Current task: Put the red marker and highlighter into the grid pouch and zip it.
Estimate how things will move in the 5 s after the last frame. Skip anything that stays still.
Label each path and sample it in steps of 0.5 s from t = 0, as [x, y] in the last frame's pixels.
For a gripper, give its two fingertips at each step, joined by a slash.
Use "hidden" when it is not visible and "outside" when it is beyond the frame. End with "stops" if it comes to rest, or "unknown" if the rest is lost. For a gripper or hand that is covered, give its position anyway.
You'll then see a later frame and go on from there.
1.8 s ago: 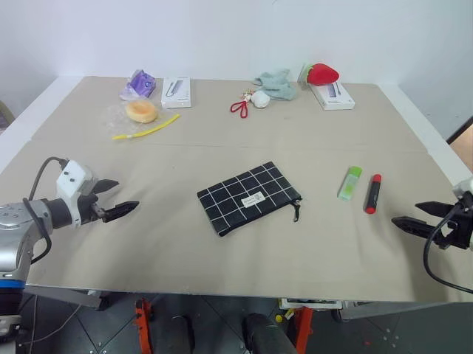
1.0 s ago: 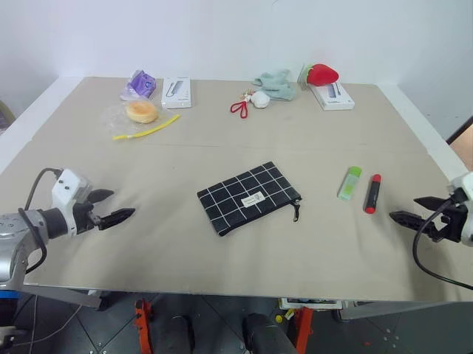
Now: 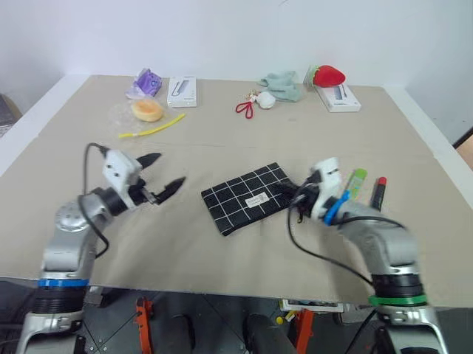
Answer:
black grid zipper pouch: [253, 198] [255, 200] [255, 201] [254, 197] [255, 194] [256, 193] [257, 193] [259, 195] [261, 197] [262, 200] [262, 202]
red and black marker: [378, 197] [377, 200] [376, 201] [376, 201] [377, 202] [379, 203] [381, 203] stops
green highlighter: [355, 186] [354, 189] [354, 190] [353, 190] [354, 191] [356, 191] [358, 192] stops
left gripper: [162, 153]/[186, 177] [202, 209]/[212, 193] [233, 224]/[238, 195] [247, 212]/[249, 198] [251, 207]/[250, 203] [252, 207]/[251, 204] [253, 207]/[253, 204] [255, 207]/[254, 204] [257, 208]/[255, 204] [259, 210]/[258, 207] [261, 212]/[261, 208]
right gripper: [272, 186]/[276, 184] [271, 195]/[275, 192] [270, 199]/[273, 196] [268, 200]/[272, 197] [275, 203]/[282, 199] [286, 207]/[301, 201] [287, 214]/[295, 208] [276, 221]/[281, 216] [269, 227]/[272, 224] [268, 231]/[271, 228] [264, 234]/[267, 231]

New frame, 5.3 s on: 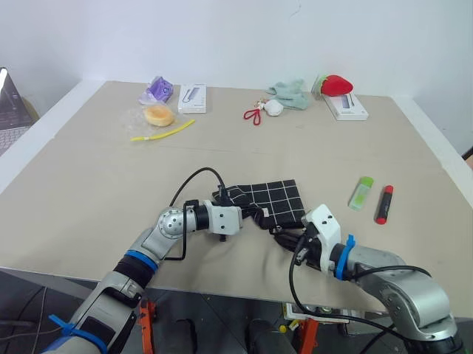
black grid zipper pouch: [264, 204] [265, 201] [263, 197] [265, 196] [264, 196] [264, 199] [265, 203] [265, 196] [265, 188] stops
left gripper: [262, 212]/[262, 208] [262, 208]/[261, 204] [265, 212]/[264, 209] [269, 213]/[269, 210] [267, 209]/[266, 206] [264, 199]/[262, 196] [261, 187]/[259, 183] [262, 191]/[261, 188] stops
right gripper: [273, 236]/[276, 233] [282, 230]/[294, 224] [277, 220]/[300, 209] [282, 216]/[294, 209] [278, 217]/[282, 214] [266, 219]/[269, 216] [258, 220]/[261, 217] [279, 199]/[297, 193] [315, 181]/[347, 174] [375, 195]/[399, 197] [383, 201]/[397, 202]

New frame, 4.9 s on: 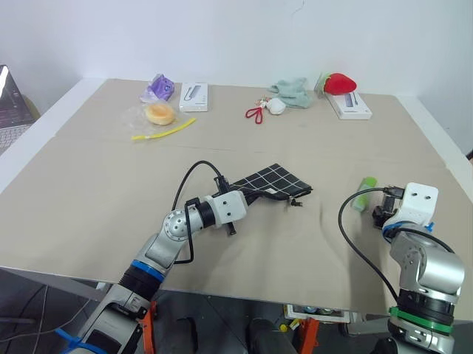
black grid zipper pouch: [265, 186] [268, 185] [274, 187] [276, 185] [276, 185] [275, 185] [277, 187] [276, 192] [273, 195] [260, 195] [260, 195]
red and black marker: hidden [401, 165] [330, 210] [337, 202] [341, 201] [340, 195] [318, 193] [302, 198] [299, 201] [277, 201] [276, 203]
right gripper: [380, 207]/[394, 208] [397, 177]/[409, 176] [339, 221]/[344, 209] [347, 212]/[351, 200] [350, 212]/[355, 200] [350, 206]/[355, 195] [316, 201]/[319, 190] [296, 206]/[299, 194] [289, 209]/[293, 197] [271, 205]/[273, 194] [267, 212]/[277, 184]

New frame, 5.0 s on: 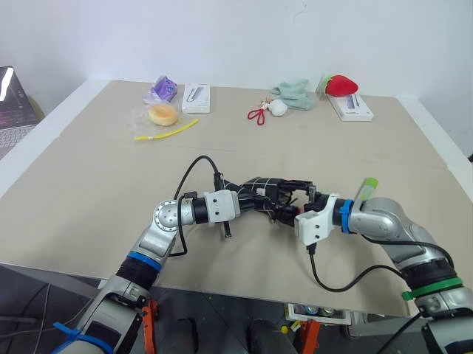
black grid zipper pouch: [260, 195] [262, 191] [281, 184] [281, 185] [282, 184] stops
red and black marker: [276, 203] [277, 199] [299, 183] [299, 185] [301, 182] [303, 183] [303, 184] [301, 185] [304, 187] hidden hidden
green highlighter: [366, 194] [366, 194] hidden hidden [366, 194] [368, 195] [366, 194] [369, 186] [338, 176] [342, 181] [347, 186]
left gripper: [266, 200]/[265, 196] [266, 199]/[265, 195] [265, 187]/[263, 184] [265, 187]/[264, 183] [265, 183]/[264, 180] stops
right gripper: [267, 212]/[277, 184] [269, 205]/[282, 178] [288, 192]/[295, 175] [300, 202]/[309, 176] [326, 199]/[339, 172] [362, 192]/[391, 195] [353, 201]/[377, 202] [363, 195]/[378, 195] [350, 190]/[356, 173] [355, 195]/[361, 178] [361, 200]/[366, 182]

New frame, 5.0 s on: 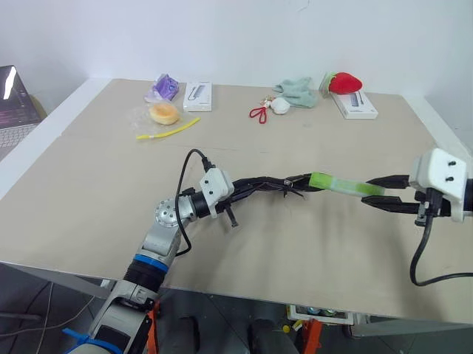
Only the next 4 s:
black grid zipper pouch: [285, 185] [283, 188] [281, 192] [285, 192] [293, 190] [293, 190] [294, 189] [288, 198] [279, 210]
green highlighter: [347, 186] [327, 188] [303, 190] [292, 196] [300, 190] hidden hidden hidden hidden
left gripper: [266, 182]/[265, 178] [268, 184]/[267, 180] [271, 187]/[270, 183] [273, 186]/[271, 182] [273, 187]/[271, 183] [273, 187]/[271, 183] [274, 187]/[273, 183] [269, 203]/[266, 187] [262, 225]/[256, 191]
right gripper: [361, 200]/[366, 182] [337, 200]/[342, 182] [309, 201]/[312, 183] [293, 206]/[297, 181] [305, 202]/[312, 161] [296, 194]/[298, 190] [352, 176]/[354, 171] [357, 177]/[370, 162] [355, 181]/[379, 155]

